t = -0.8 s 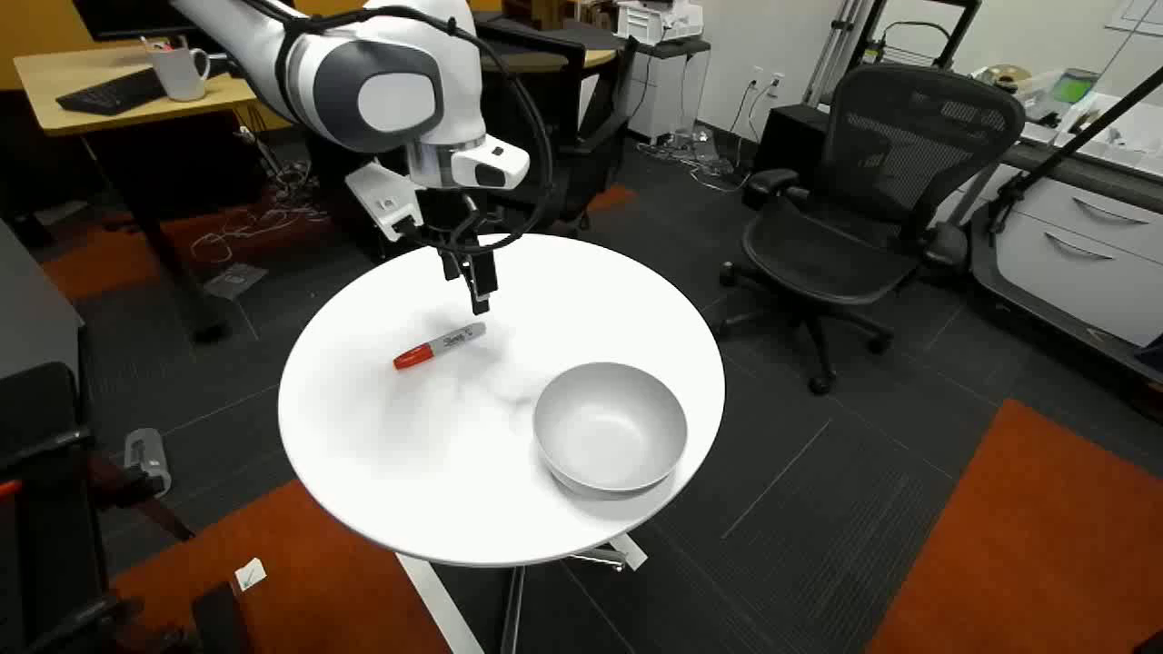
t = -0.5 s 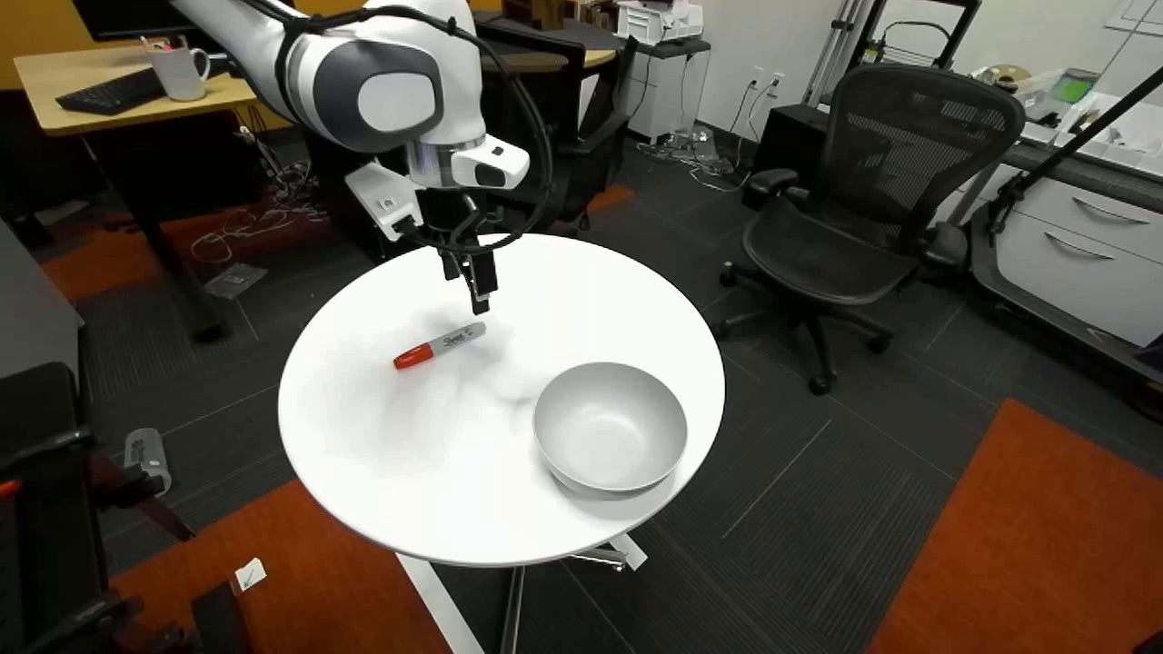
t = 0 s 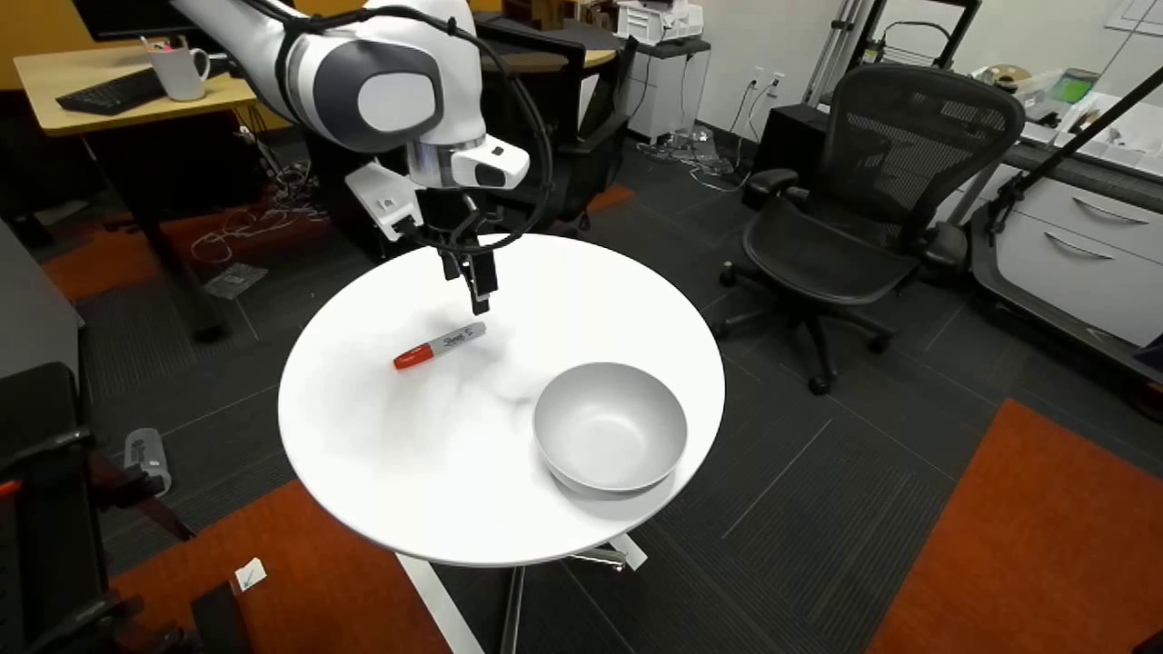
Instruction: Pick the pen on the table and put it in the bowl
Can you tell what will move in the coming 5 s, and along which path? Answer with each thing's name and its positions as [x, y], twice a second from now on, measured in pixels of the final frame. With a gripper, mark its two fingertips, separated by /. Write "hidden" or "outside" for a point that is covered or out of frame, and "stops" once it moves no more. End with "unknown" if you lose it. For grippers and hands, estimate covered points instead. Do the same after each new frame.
gray marker with red cap: [440, 345] [440, 345] [440, 345] [440, 345] [440, 345] [440, 345] [447, 333] [483, 287] [548, 251] [601, 285] [623, 339]
gripper: [482, 309]/[454, 279] [482, 309]/[454, 279] [490, 320]/[462, 289] [487, 336]/[460, 304] [484, 350]/[455, 318] [474, 350]/[461, 335] [471, 341]/[465, 334] [511, 281]/[505, 273] [585, 250]/[581, 240] [639, 292]/[638, 280] [652, 360]/[654, 347]

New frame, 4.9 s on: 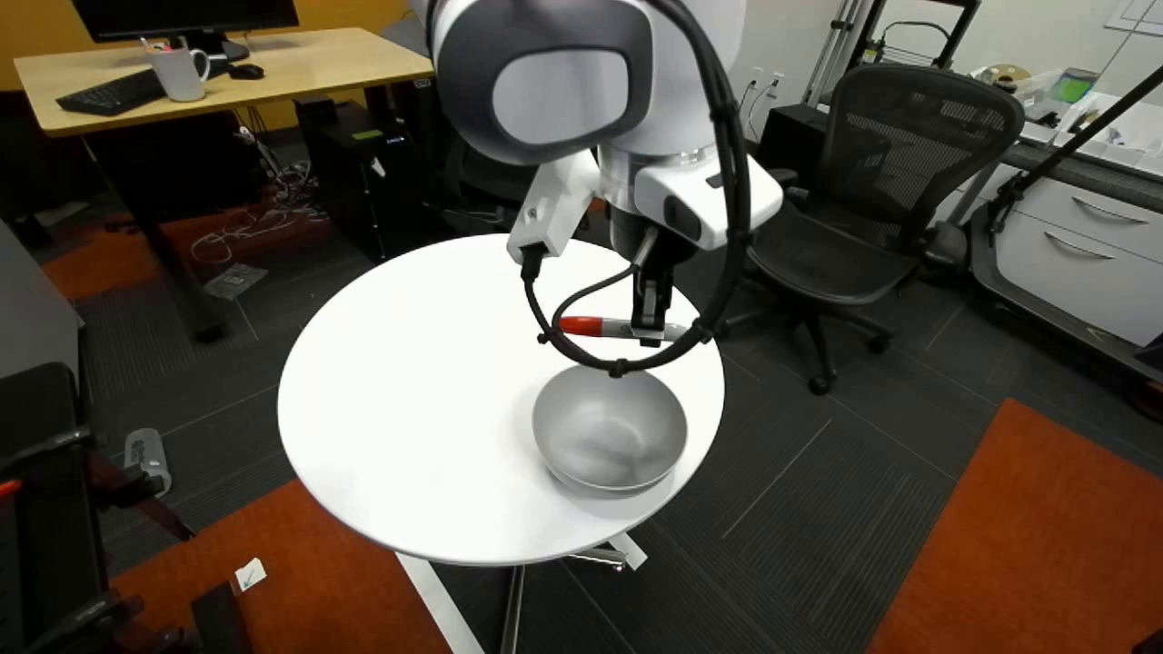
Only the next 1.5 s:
gray marker with red cap: [625, 329] [618, 366] [612, 404] [607, 429]
gripper: [652, 343]/[654, 330] [646, 392]/[649, 379] [640, 411]/[651, 369] [637, 418]/[654, 354]

